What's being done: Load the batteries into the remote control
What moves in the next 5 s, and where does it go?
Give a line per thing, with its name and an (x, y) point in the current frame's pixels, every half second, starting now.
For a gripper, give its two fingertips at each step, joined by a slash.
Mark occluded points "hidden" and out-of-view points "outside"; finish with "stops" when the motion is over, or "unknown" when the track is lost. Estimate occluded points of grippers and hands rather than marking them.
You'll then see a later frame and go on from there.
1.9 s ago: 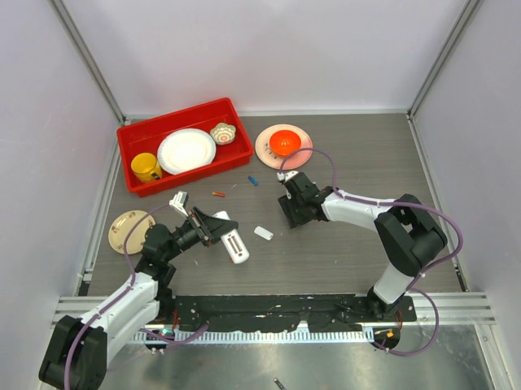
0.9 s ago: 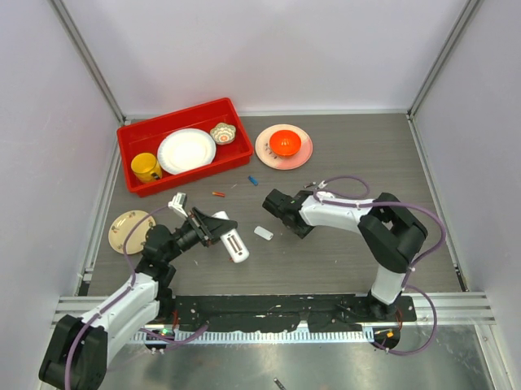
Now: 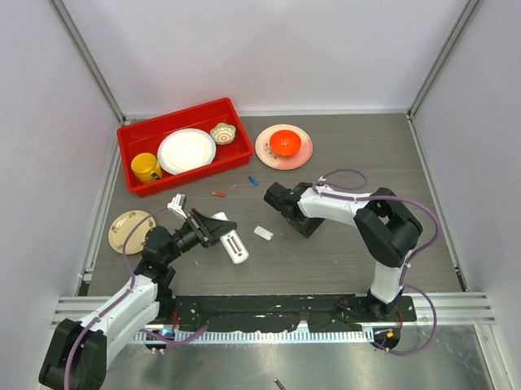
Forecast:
white remote control: (231, 238) (231, 238) (231, 239) (231, 239) (231, 239) (232, 237) (233, 235) (240, 234) (247, 236) stops
orange battery: hidden (300, 225) (302, 227) hidden hidden hidden (278, 201) (267, 230) (256, 244) (250, 242) (247, 240)
robot's left gripper: (234, 225)/(235, 223) (234, 225)/(235, 223) (234, 227)/(235, 224) (235, 227)/(235, 225) (235, 228)/(235, 225) (235, 228)/(236, 226) (236, 227)/(236, 224) (244, 221)/(244, 218) (254, 224)/(254, 222) (252, 222)/(253, 221) (250, 222)/(250, 220)
robot's right gripper: (295, 218)/(309, 231) (288, 202)/(310, 206) (293, 221)/(304, 215) (297, 226)/(304, 222) (298, 229)/(304, 226) (301, 231)/(305, 229) (299, 227)/(300, 227) (269, 240)/(270, 240) (263, 252)/(264, 251) (256, 252)/(256, 251) (252, 251)/(253, 250)

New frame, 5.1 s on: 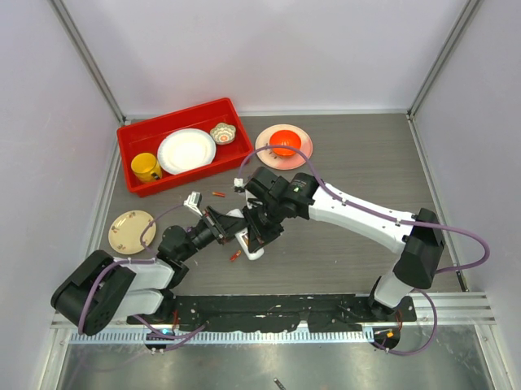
white remote control: (247, 235) (246, 234) (246, 234) (246, 235) (246, 235) (247, 235) (250, 232) (254, 232) stops
orange battery: (247, 240) (245, 239) (245, 240) (246, 241) (248, 243) (250, 244) (253, 240) (255, 240) stops
robot's left gripper: (250, 222)/(250, 220) (250, 221)/(250, 219) (250, 222)/(250, 220) (250, 222)/(250, 220) (251, 222)/(251, 220) (251, 223)/(251, 221) (256, 219)/(255, 216) (261, 219)/(260, 217) (265, 220)/(265, 218) stops
robot's right gripper: (252, 250)/(253, 250) (250, 248)/(250, 247) (249, 248)/(252, 247) (249, 248)/(253, 246) (247, 246)/(252, 244) (247, 242)/(253, 239) (259, 234)/(266, 230) (265, 235)/(280, 225) (264, 232)/(271, 227) (260, 244)/(267, 240) (258, 245)/(265, 243)

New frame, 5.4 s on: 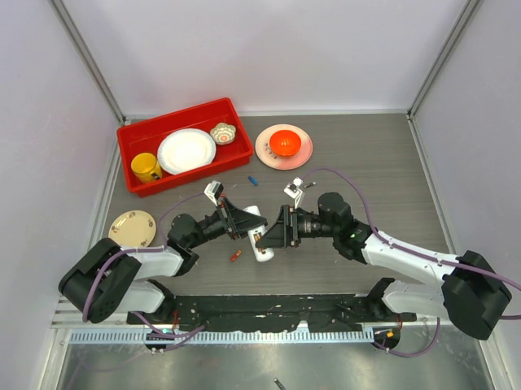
white remote control: (258, 233) (259, 234) (259, 234) (258, 235) (257, 235) (258, 236) (260, 235) (246, 222) (237, 227) (232, 233) (231, 235)
orange battery: (258, 242) (259, 243) (259, 243) (258, 244) (257, 244) (258, 245) (260, 245) (247, 231) (239, 236) (233, 243) (231, 246)
robot's left gripper: (266, 222)/(266, 219) (267, 222)/(266, 220) (267, 222)/(266, 220) (267, 223)/(266, 221) (268, 224)/(268, 223) (268, 223)/(268, 221) (270, 224)/(270, 222) (254, 208)/(254, 206) (242, 210)/(242, 209) (239, 219)/(239, 219) (239, 222)/(239, 221)
robot's right gripper: (256, 244)/(263, 243) (255, 244)/(261, 244) (254, 245)/(258, 245) (253, 245)/(255, 246) (251, 248)/(254, 249) (251, 246)/(255, 246) (254, 240)/(266, 237) (284, 224)/(304, 223) (271, 202)/(292, 198) (249, 179)/(266, 174) (248, 182)/(261, 177)

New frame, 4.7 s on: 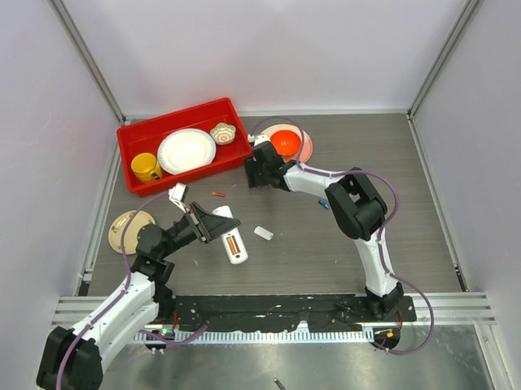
white remote control: (230, 235) (231, 235) (231, 236) (232, 236) (235, 233) (235, 232) (235, 232) (240, 233) (247, 234) (254, 232) (260, 231)
orange battery: (231, 245) (231, 246) (232, 247) (233, 246) (236, 242) (236, 242) (236, 242) (241, 242) (247, 243) (254, 241) (260, 239)
blue battery: hidden hidden hidden hidden hidden (304, 232) (303, 234) (299, 228) (293, 219) (281, 219) (273, 231)
robot's left gripper: (239, 221)/(238, 220) (239, 223)/(239, 222) (239, 222)/(239, 222) (240, 223)/(240, 222) (243, 220)/(243, 218) (244, 220)/(243, 218) (243, 219)/(243, 218) (243, 219)/(243, 218) (249, 224)/(249, 223) (267, 219)/(267, 217) (271, 218)/(272, 215)
robot's right gripper: (250, 181)/(265, 176) (250, 181)/(260, 177) (255, 181)/(256, 181) (284, 200)/(285, 200) (305, 228)/(305, 228) (303, 231)/(310, 229) (299, 230)/(305, 229) (299, 231)/(305, 229) (301, 229)/(302, 229) (273, 217)/(274, 217) (268, 230)/(269, 229)

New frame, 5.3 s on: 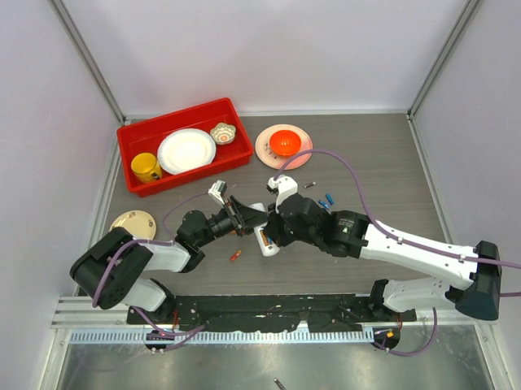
blue battery: (269, 238) (269, 239) hidden hidden hidden hidden (270, 219) (270, 219) stops
robot's right gripper: (267, 230)/(268, 229) (266, 231)/(267, 231) (265, 233)/(266, 233) (262, 235)/(267, 233) (259, 237)/(267, 234) (263, 233)/(266, 232) (269, 223)/(272, 222) (267, 221)/(270, 220) stops

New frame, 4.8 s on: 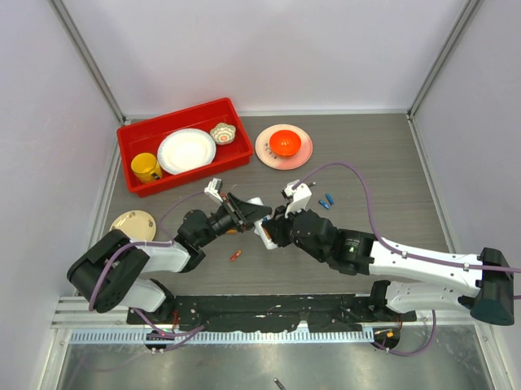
robot's right gripper: (264, 224)/(267, 222) (265, 223)/(268, 222) (264, 226)/(269, 224) (262, 225)/(271, 221) (267, 223)/(275, 219) (267, 223)/(279, 218) (260, 225)/(273, 218) (271, 234)/(281, 228) (275, 232)/(279, 229) (275, 232)/(278, 230) (268, 229)/(271, 227)

